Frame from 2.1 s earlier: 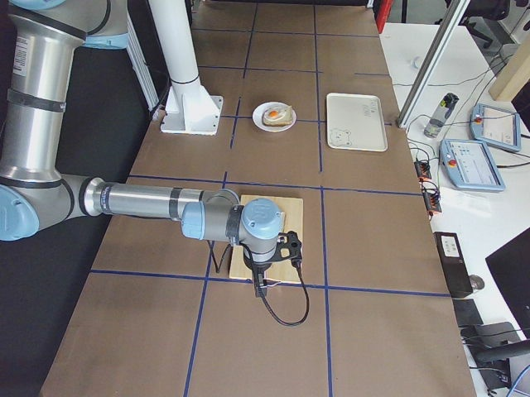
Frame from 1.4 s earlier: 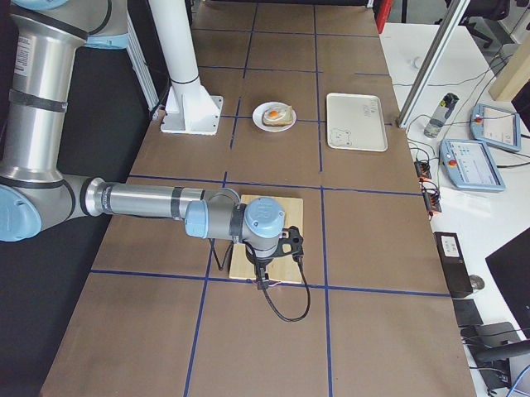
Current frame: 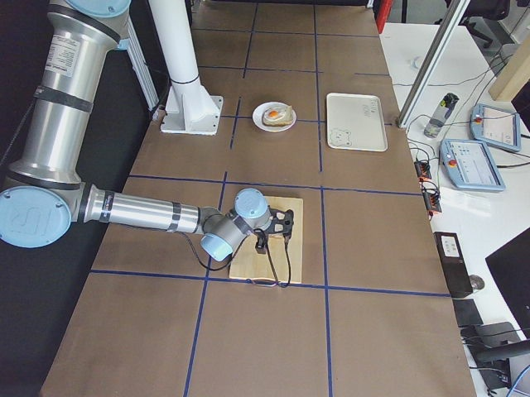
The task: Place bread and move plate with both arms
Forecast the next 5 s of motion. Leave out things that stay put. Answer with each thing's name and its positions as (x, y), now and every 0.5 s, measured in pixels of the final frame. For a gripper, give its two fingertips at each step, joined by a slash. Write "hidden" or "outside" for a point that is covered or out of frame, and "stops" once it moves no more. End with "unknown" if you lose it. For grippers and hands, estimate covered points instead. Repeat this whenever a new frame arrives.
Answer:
plain bread slice: (272, 222) (272, 222) (272, 222) (272, 222) (272, 220) (272, 207) (272, 189) (277, 158) (281, 127) (282, 114) (280, 113)
robot's right gripper: (269, 223)/(266, 247) (264, 221)/(262, 242) (262, 220)/(260, 239) (262, 221)/(261, 234) (261, 227)/(261, 228) (261, 218)/(261, 219) (266, 195)/(267, 196) (286, 151)/(286, 152) (288, 116)/(288, 117) (277, 111)/(277, 111) (275, 115)/(275, 116)

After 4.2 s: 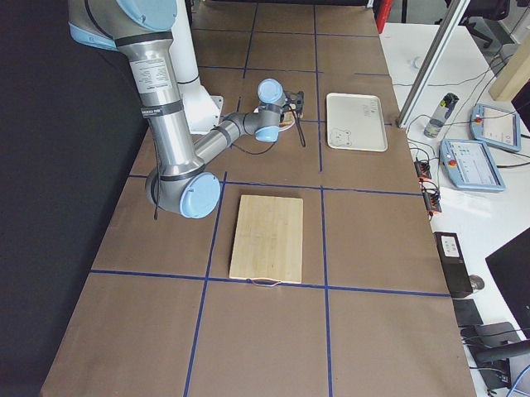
robot's left gripper: outside outside outside outside outside outside outside/(301, 4) (302, 21)/(302, 23) (295, 42)/(297, 41) (283, 70)/(285, 67) (271, 89)/(274, 85)
robot's right gripper: (284, 111)/(284, 112) (275, 112)/(275, 113) (275, 117)/(274, 117) (275, 116)/(275, 121) (287, 116)/(284, 133) (308, 136)/(307, 154) (315, 177)/(323, 196) (298, 222)/(310, 246) (277, 250)/(285, 278) stops

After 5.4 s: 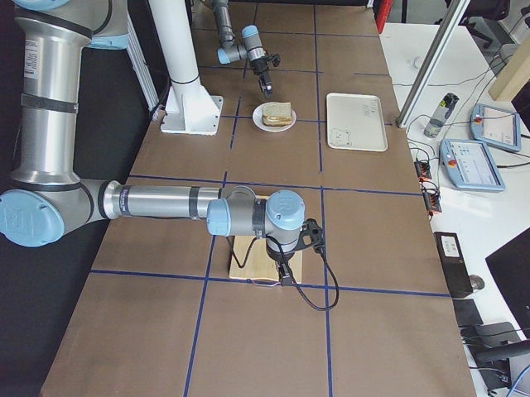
plain bread slice: (277, 111) (277, 111) (277, 111) (277, 111) (277, 111) (277, 111) (301, 108) (325, 105) (350, 102) (353, 105) (355, 108)
white round plate: (274, 117) (274, 117) (274, 117) (274, 117) (274, 117) (274, 117) (298, 114) (322, 111) (347, 109) (351, 111) (353, 114)
bread slice with fried egg: (277, 116) (277, 116) (277, 116) (277, 116) (277, 116) (277, 117) (301, 114) (326, 111) (350, 108) (354, 110) (356, 114)
robot's left gripper: (270, 100)/(272, 96) (270, 104)/(272, 101) (271, 107)/(272, 105) (272, 108)/(272, 107) (272, 107)/(272, 107) (271, 103)/(271, 102) (281, 94)/(281, 94) (311, 92)/(311, 91) (335, 97)/(336, 96) (342, 106)/(343, 106) (341, 108)/(345, 106)

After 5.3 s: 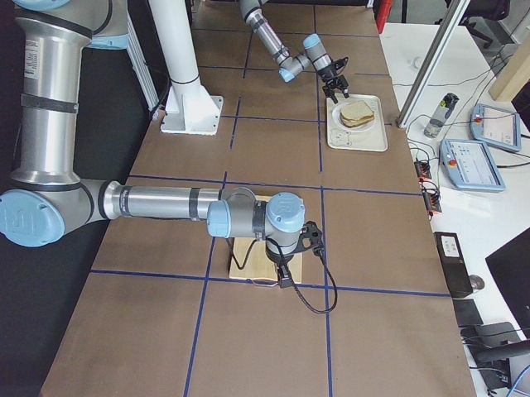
robot's left gripper: (339, 105)/(348, 100) (328, 91)/(337, 91) (314, 65)/(316, 73) (307, 38)/(304, 49) (310, 9)/(305, 18) outside/(294, 1) outside outside/(279, 1) stops

